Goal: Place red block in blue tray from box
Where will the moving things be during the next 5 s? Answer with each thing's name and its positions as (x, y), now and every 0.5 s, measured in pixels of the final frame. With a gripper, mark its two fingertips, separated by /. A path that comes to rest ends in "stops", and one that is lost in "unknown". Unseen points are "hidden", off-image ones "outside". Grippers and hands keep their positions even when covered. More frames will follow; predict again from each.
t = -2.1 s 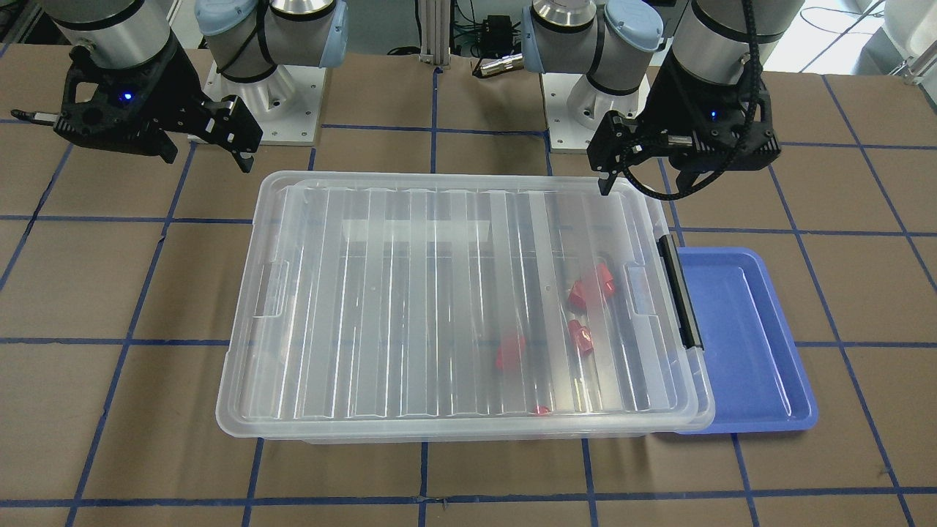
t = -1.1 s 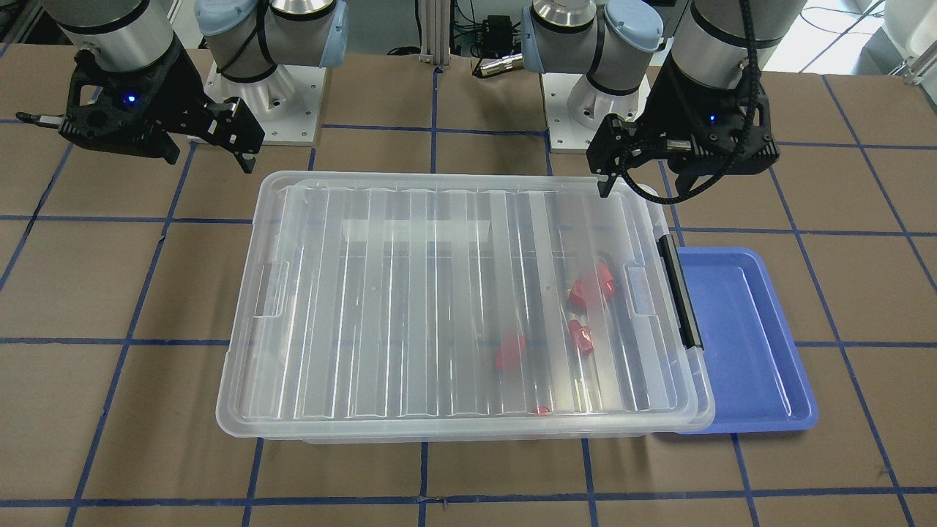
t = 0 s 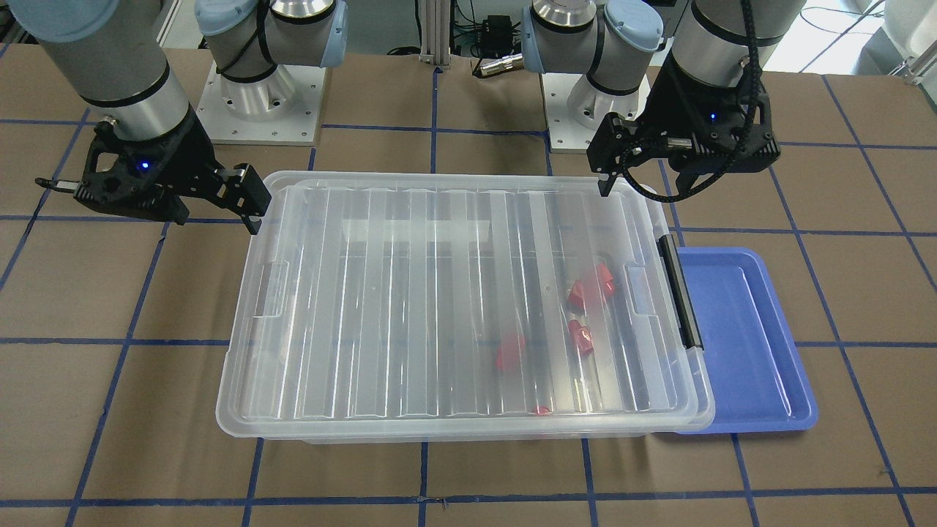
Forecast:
clear plastic box lid: (455, 299) (455, 299) (455, 299) (455, 299) (450, 299) (445, 299) (431, 298) (406, 298) (382, 297) (368, 296) (352, 295)
robot's left gripper: (675, 191)/(605, 192) (676, 190)/(605, 191) (676, 190)/(605, 191) (676, 190)/(605, 191) (676, 191)/(605, 192) (675, 192)/(604, 194) (675, 193)/(604, 194) (674, 193)/(604, 194) (674, 188)/(602, 188) (678, 200)/(605, 201) (677, 248)/(609, 252)
robot's right gripper: (254, 228)/(188, 218) (253, 255)/(189, 244) (258, 263)/(195, 253) (266, 269)/(205, 260) (263, 271)/(202, 262) (257, 272)/(196, 263) (239, 274)/(177, 265) (215, 274)/(151, 266) (187, 272)/(121, 265) (175, 270)/(106, 265) (161, 268)/(91, 265)

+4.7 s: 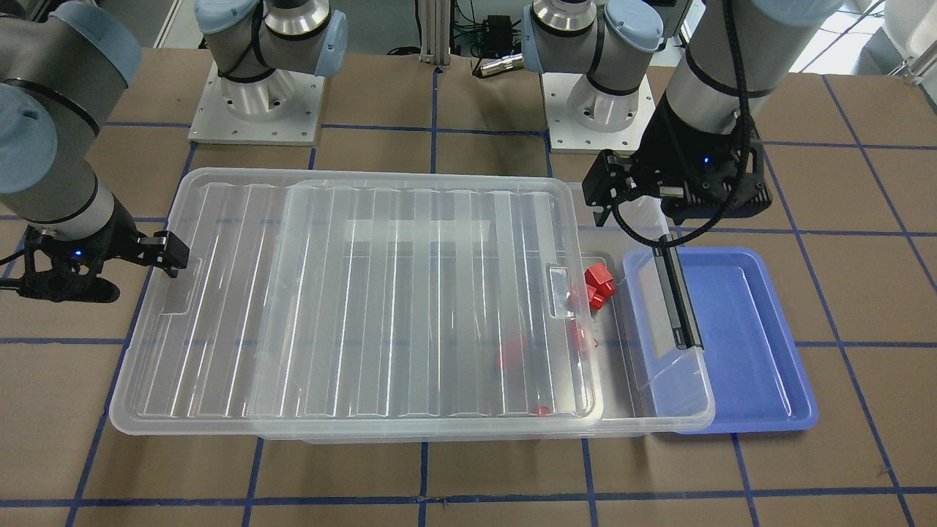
clear plastic box lid: (365, 296) (343, 295) (322, 294) (301, 293) stops
robot's left gripper: (672, 219)/(601, 220) (676, 255)/(610, 260) (671, 263)/(607, 268) (654, 304)/(595, 311) (627, 311)/(573, 323) (615, 318)/(564, 329) (609, 325)/(560, 336) (600, 335)/(557, 345) (594, 333)/(564, 340) (591, 336)/(573, 340) (603, 314)/(583, 318)
robot's right gripper: (172, 270)/(103, 265) (149, 267)/(79, 264) (131, 264)/(58, 263) (112, 260)/(38, 261) (95, 257)/(19, 257) (63, 246)/outside (58, 241)/outside stops

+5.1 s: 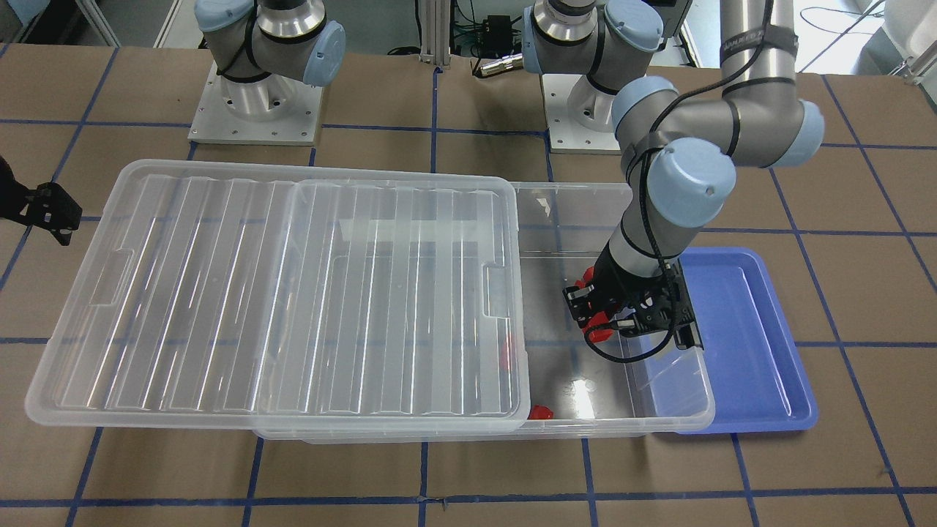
clear plastic box lid: (296, 293) (296, 293) (296, 293) (296, 293) (299, 293) (326, 295) (370, 298) (409, 299) (442, 300) (475, 301) (479, 302)
red block: (599, 325) (652, 322) (705, 319) (741, 321) (724, 336) (718, 334) stops
robot's left gripper: (609, 304)/(589, 308) (683, 288)/(662, 291) (750, 289)/(732, 292) (742, 315)/(725, 317) (733, 329)/(715, 330) (766, 312)/(720, 314) (767, 281)/(709, 280) (697, 237)/(630, 240) (672, 211)/(604, 217) (669, 191)/(600, 194) (658, 195)/(591, 198)
robot's right gripper: (63, 238)/outside (62, 239)/outside (45, 241)/outside (67, 245)/outside (83, 252)/(12, 248) (104, 256)/(35, 253) (153, 265)/(85, 258) (197, 267)/(132, 259) (235, 266)/(173, 256) (261, 264)/(198, 254) (253, 263)/(189, 253)

